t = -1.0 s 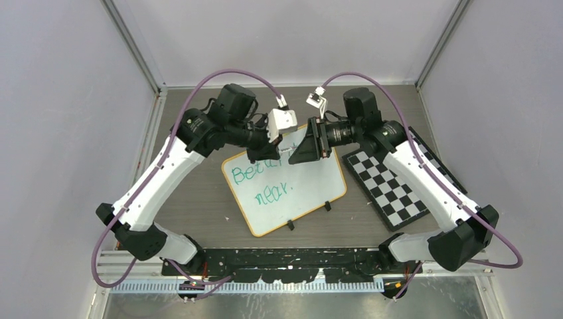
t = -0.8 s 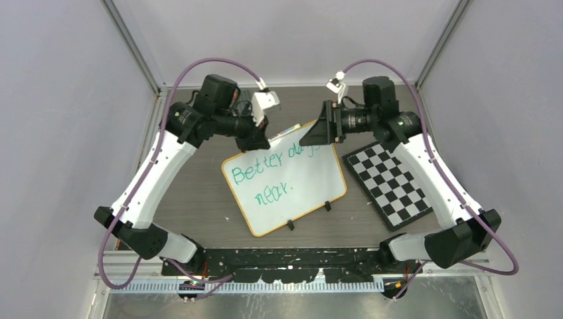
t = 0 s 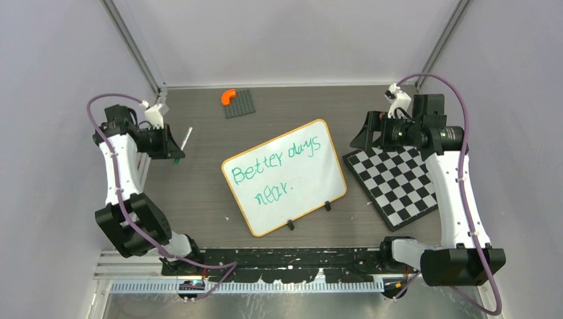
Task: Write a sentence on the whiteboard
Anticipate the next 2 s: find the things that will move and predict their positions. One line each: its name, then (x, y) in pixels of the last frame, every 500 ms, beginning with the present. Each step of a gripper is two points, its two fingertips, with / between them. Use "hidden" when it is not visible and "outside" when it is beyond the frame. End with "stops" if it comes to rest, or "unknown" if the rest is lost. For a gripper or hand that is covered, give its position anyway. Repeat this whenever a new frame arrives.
white marker with green cap: (184, 145) (186, 177) (188, 192) stops
robot's left gripper: (182, 155)/(184, 155) (183, 193)/(184, 193) (183, 202)/(186, 203) (178, 202)/(191, 205) (155, 148)/(177, 153)
robot's right gripper: (352, 144)/(372, 144) (359, 158)/(382, 159) (360, 160)/(383, 161) (362, 165)/(385, 165) (372, 140)/(397, 140)

